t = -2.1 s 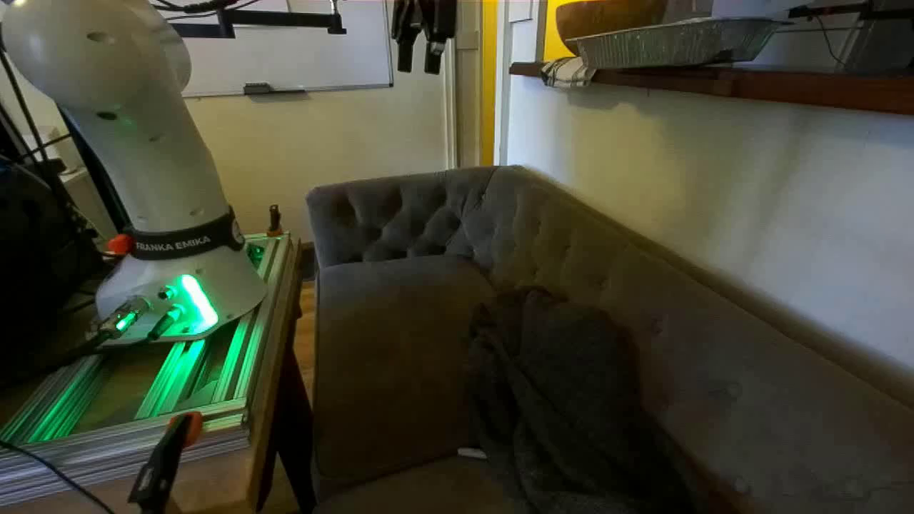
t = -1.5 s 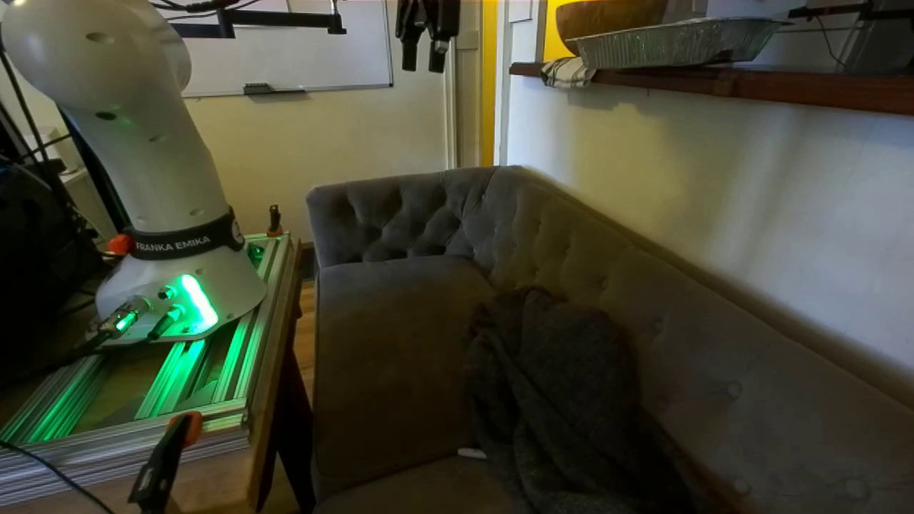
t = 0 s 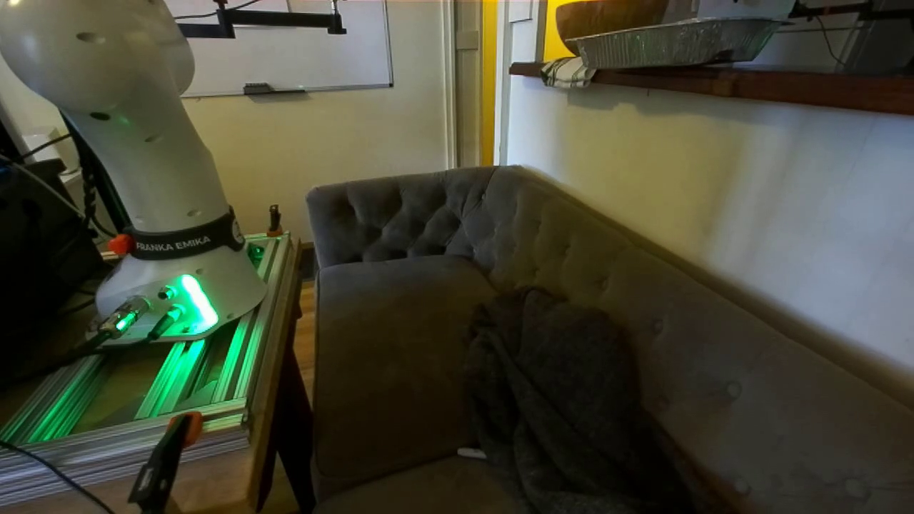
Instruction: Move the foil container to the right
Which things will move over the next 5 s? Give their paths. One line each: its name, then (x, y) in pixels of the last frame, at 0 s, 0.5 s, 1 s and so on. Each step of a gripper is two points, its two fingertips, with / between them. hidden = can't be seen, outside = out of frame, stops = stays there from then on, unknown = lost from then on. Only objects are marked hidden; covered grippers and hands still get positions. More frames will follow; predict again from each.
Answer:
black robot gripper: outside outside outside outside outside (705, 17)/(764, 10) (708, 23)/(773, 19) (709, 28)/(773, 29) (715, 32)/(762, 35) (724, 36)/(746, 40) (723, 31)/(737, 36)

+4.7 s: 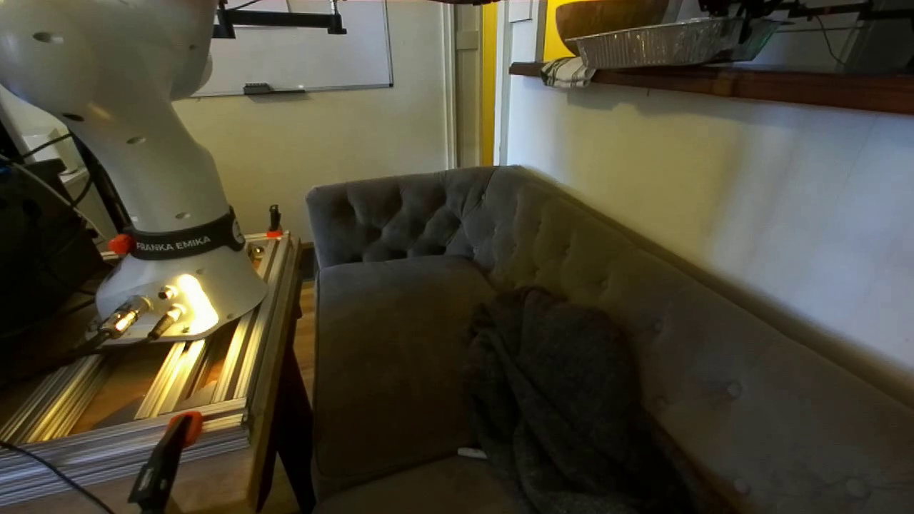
foil container: (671, 43) (660, 44) (704, 41) (753, 38) (813, 36) (855, 33) (873, 34) (891, 36) (901, 34) stops
black robot gripper: (725, 37)/(741, 41) (725, 29)/(738, 34) (761, 29)/(774, 33) (800, 30)/(813, 34) (849, 36)/(864, 39) (883, 36)/(897, 39) outside outside outside outside outside

